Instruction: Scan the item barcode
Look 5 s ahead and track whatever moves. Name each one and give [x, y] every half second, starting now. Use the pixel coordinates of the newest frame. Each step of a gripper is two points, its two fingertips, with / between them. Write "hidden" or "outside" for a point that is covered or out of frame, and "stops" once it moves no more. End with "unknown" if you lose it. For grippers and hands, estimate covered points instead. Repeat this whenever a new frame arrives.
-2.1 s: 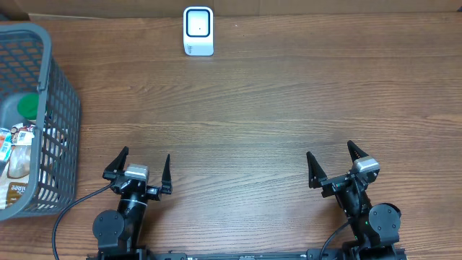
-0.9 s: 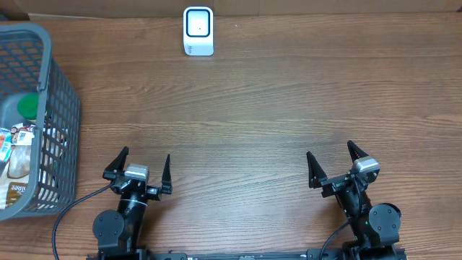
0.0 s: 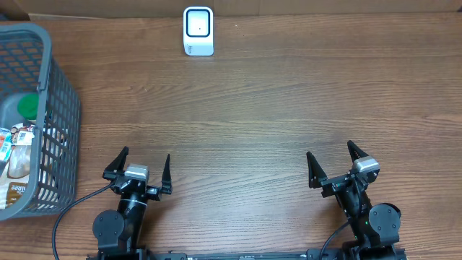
robot's left gripper: [128, 148]/[167, 155] [128, 148]/[167, 155] [128, 148]/[167, 155] [128, 148]/[167, 155] [120, 136]/[162, 144] [121, 118]/[162, 124] [124, 104]/[162, 105] [129, 96]/[166, 94] [62, 74]/[108, 61] outside outside

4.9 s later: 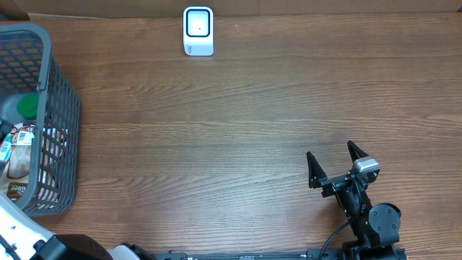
beige and brown snack pouch: [20, 165] [20, 165] [20, 165] [20, 165] [20, 157] [20, 147] [19, 135] [19, 140] [19, 144] [25, 158] [26, 161]
robot's left gripper: outside outside/[3, 140] outside/[28, 152] [7, 172]/[36, 154] [28, 158]/[28, 158] [17, 139]/[17, 139] [17, 122]/[17, 122] [17, 125]/[17, 125] [6, 137]/[6, 137] outside/[21, 136] outside/[14, 161]

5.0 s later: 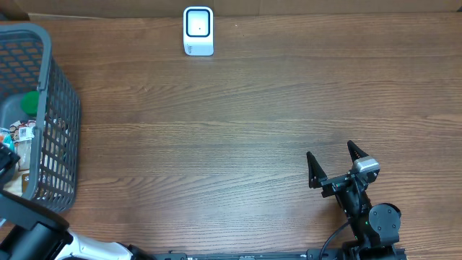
beige and brown snack pouch: [26, 161] [26, 161] [28, 159] [30, 157] [27, 164] [27, 164] [27, 164] [27, 164] [27, 162] [21, 160] [13, 159]
robot's left gripper: outside/[14, 161] [10, 178]/[27, 157] [32, 164]/[34, 161] [23, 151]/[23, 151] outside outside outside/[23, 135] outside/[17, 164] [7, 193]/[22, 165] [17, 170]/[17, 170] outside

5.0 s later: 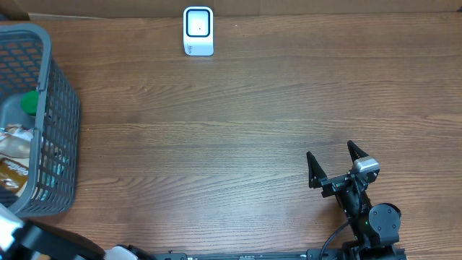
beige and brown snack pouch: [13, 159] [7, 133] [23, 69] [166, 132] [188, 188] [196, 211] [197, 209] [199, 205] [202, 195] [210, 168] [210, 168]
robot's left gripper: outside outside outside [166, 70]/[166, 70] [219, 87]/[219, 87] [191, 132]/[217, 139] [188, 183]/[210, 190] [195, 195]/[217, 204] [201, 180]/[222, 187] [207, 142]/[230, 147] [188, 127]/[214, 129]

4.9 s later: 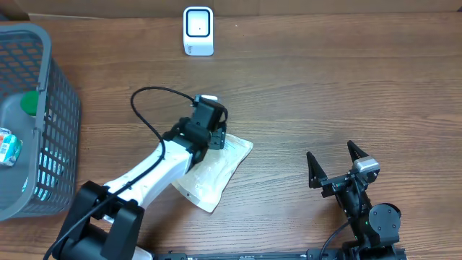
beige and brown snack pouch: [210, 168] [210, 168] [210, 168] [213, 161] [199, 137] [191, 127] stops
robot's left gripper: [192, 126]/[216, 129] [202, 139]/[224, 149] [218, 157]/[231, 171] [222, 161]/[235, 177] [217, 135]/[236, 149] [209, 95]/[240, 108] [114, 41]/[155, 38] outside outside/[16, 82] [8, 109]/[43, 93] [24, 103]/[57, 90]

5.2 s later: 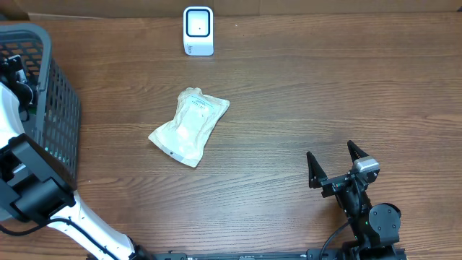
small jar with green lid: [33, 105] hidden hidden [33, 46] [133, 47] [228, 91] [256, 106] [266, 113] [271, 116] stops
robot's left gripper: [25, 104]/[58, 91] [35, 107]/[56, 98] [18, 99]/[39, 86] outside/[22, 35] [123, 35]/[151, 33] [231, 81]/[253, 86] [265, 101]/[283, 109] [260, 104]/[289, 116] [239, 61]/[274, 71] [89, 17]/[135, 8] outside/[21, 65]

